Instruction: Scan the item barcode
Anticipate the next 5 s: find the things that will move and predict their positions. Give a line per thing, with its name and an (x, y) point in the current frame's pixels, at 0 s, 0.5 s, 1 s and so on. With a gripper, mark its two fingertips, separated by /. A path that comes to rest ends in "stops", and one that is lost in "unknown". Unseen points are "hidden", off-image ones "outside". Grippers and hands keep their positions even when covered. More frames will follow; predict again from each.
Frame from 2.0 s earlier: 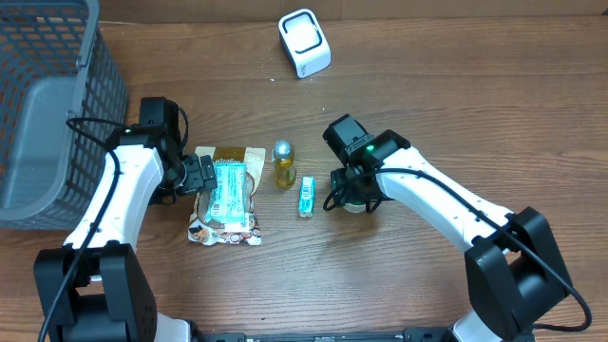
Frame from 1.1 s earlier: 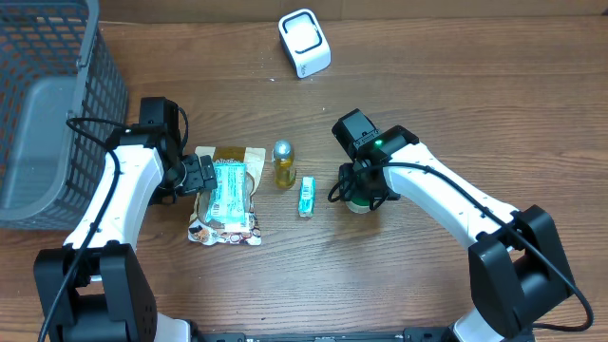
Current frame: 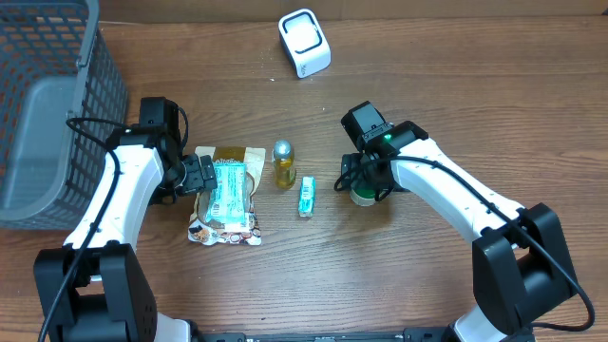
robot's right gripper: (353, 181)/(391, 181) (352, 189)/(378, 182) (353, 182)/(379, 184) (349, 183)/(389, 187) (356, 187)/(382, 183) (358, 185)/(385, 185) (356, 178)/(382, 183) (362, 180)/(388, 186) (358, 178)/(397, 189) (359, 167)/(403, 177) (357, 173)/(399, 182)

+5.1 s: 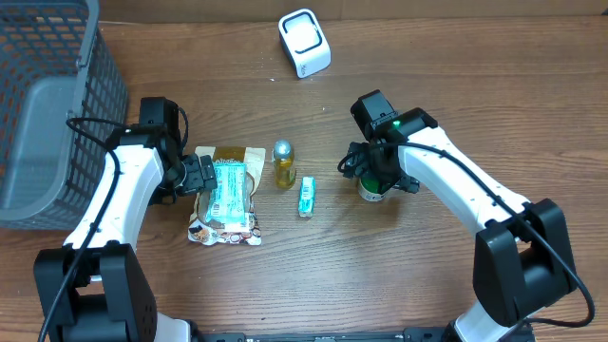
robot's right gripper: (356, 173)/(399, 183) (356, 175)/(398, 184) (356, 175)/(398, 184) (355, 175)/(397, 184) (356, 176)/(397, 186) (358, 177)/(399, 186) (360, 178)/(397, 186) (362, 179)/(395, 186) (361, 176)/(394, 184) (364, 178)/(390, 184) (367, 188)/(393, 194)

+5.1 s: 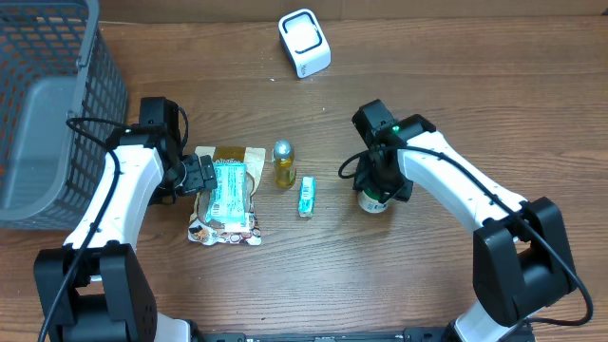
white jar with green lid: (375, 194) (366, 218) (353, 231) (347, 237) (342, 240) (338, 241) stops
robot's right gripper: (363, 188)/(389, 193) (351, 210)/(377, 218) (336, 222)/(361, 233) (329, 227)/(353, 241) (324, 228)/(347, 243) (318, 228)/(340, 246) stops

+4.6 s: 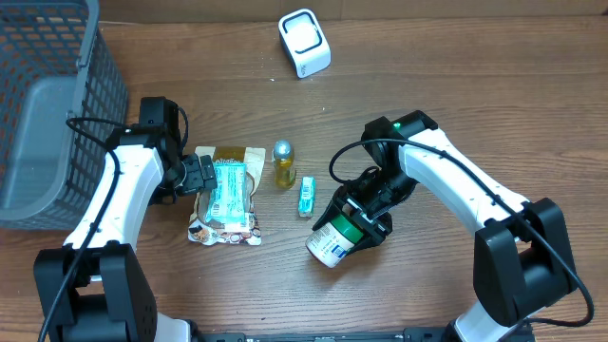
white jar with green lid: (334, 240) (334, 241) (334, 237) (344, 211) (352, 172) (347, 136) (338, 100) (329, 75) (326, 86) (324, 98) (318, 80)
robot's right gripper: (315, 228)/(337, 246) (316, 228)/(338, 247) (315, 228)/(337, 246) (331, 203)/(355, 213) (342, 169)/(366, 172) (337, 131)/(363, 127) (321, 97)/(346, 91) (318, 76)/(343, 67) (318, 92)/(341, 83) (317, 98)/(339, 90) (316, 96)/(338, 88)

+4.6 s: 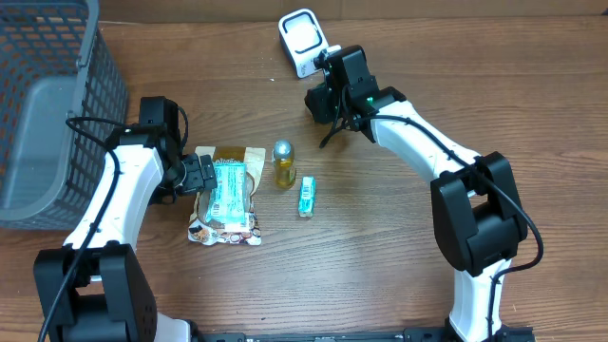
white jar with green lid: (323, 101) (316, 75) (310, 48) (304, 36) (302, 27) (312, 13) (315, 11) (312, 18) (309, 25) (354, 58) (392, 107)
robot's right gripper: (318, 101)/(340, 93) (315, 92)/(337, 83) (305, 51)/(329, 40) (303, 41)/(326, 32) (304, 33)/(327, 24) (317, 8)/(342, 2) (314, 24)/(336, 18) (313, 22)/(336, 17) (309, 29)/(331, 23) (346, 69)/(370, 71) (388, 136)/(414, 140)

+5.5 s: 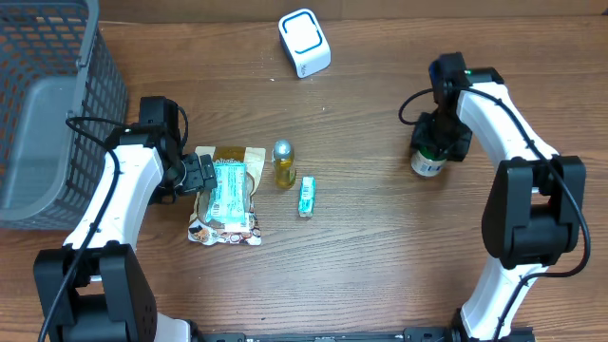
small teal box: (307, 197) (307, 197) (307, 197) (307, 197) (307, 197) (307, 197) (308, 197) (309, 198) (311, 199) (323, 193) (335, 187)
robot's right gripper: (420, 155)/(445, 162) (419, 161)/(453, 172) (424, 135)/(459, 146) (367, 138)/(398, 143) (324, 164)/(355, 163) (303, 183)/(332, 181) (309, 191)/(330, 190) (305, 190)/(328, 189) (305, 191)/(325, 190) (306, 190)/(325, 189) (324, 194)/(330, 194)

